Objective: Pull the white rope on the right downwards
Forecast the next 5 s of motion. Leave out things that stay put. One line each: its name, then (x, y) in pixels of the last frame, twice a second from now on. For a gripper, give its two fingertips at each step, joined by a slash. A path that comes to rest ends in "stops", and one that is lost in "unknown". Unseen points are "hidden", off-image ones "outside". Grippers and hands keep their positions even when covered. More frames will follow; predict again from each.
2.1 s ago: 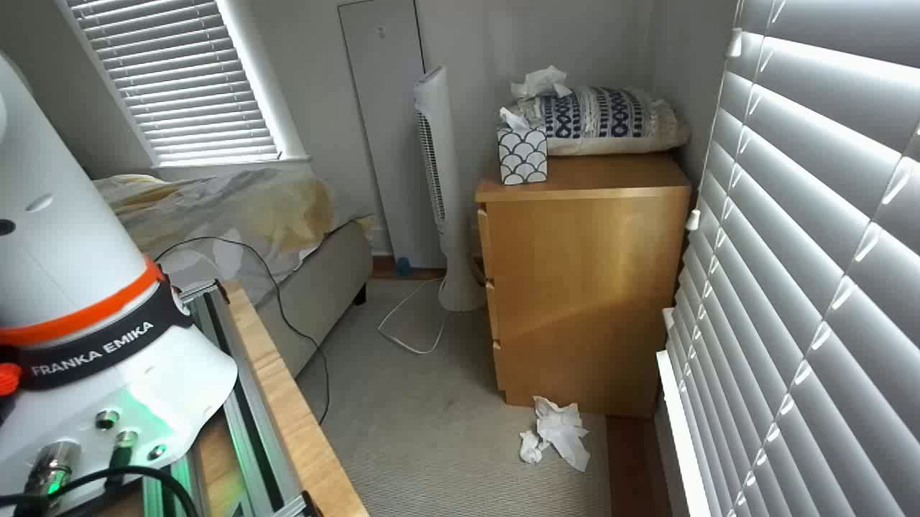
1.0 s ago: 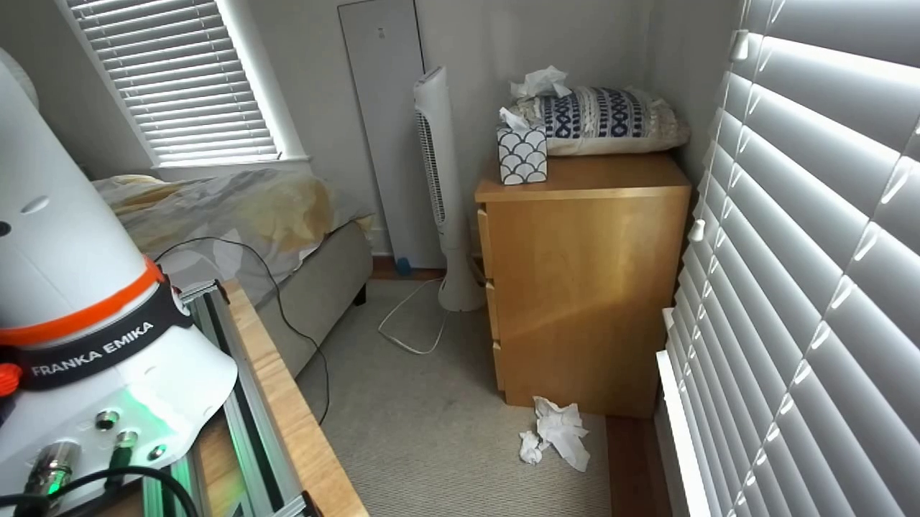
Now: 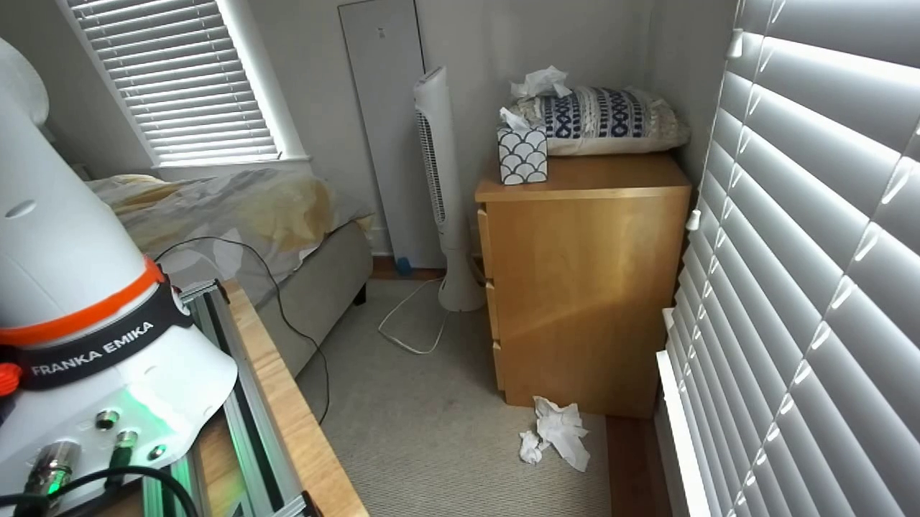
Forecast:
gripper: outside outside outside outside (692, 13)/(603, 24) (717, 35)/(659, 42) (744, 35)/(680, 45) (753, 37)/(709, 45) (757, 35)/(728, 41) (754, 38)/(721, 43) (743, 39)/(731, 41)

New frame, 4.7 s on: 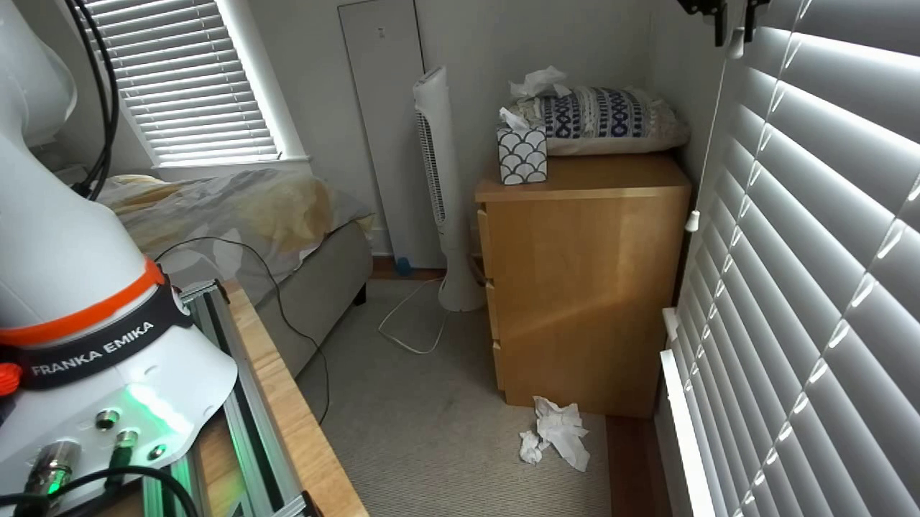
white pull rope with tassel: (737, 36) (737, 36) (737, 36) (737, 38) (736, 39) (734, 40) (723, 49) (705, 64) (687, 80) (672, 96) (666, 106)
white pull rope with tassel: (713, 124) (712, 125) (712, 125) (718, 126) (719, 126) (715, 125) (715, 122) (718, 117) (720, 111) (723, 99) (723, 86)
gripper: (750, 38)/(722, 42) (745, 39)/(731, 41) (771, 28)/(711, 39) (745, 41)/(734, 43) (760, 43)/(722, 49) (746, 49)/(731, 50) (754, 52)/(718, 56) (733, 65)/(716, 65) (692, 121)/(678, 119) (669, 154)/(657, 150) (656, 179)/(646, 175)

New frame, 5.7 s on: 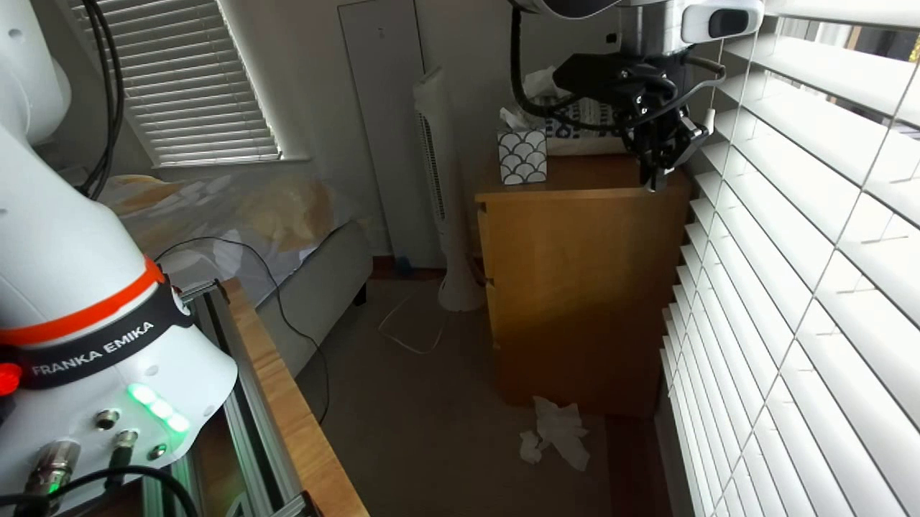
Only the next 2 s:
white pull rope with tassel: (666, 112) (664, 116) (663, 121) (680, 116) (697, 111)
gripper: (657, 188)/(648, 184) (655, 198)/(646, 193) (656, 203)/(647, 198) (666, 198)/(645, 188) (667, 157)/(625, 141)

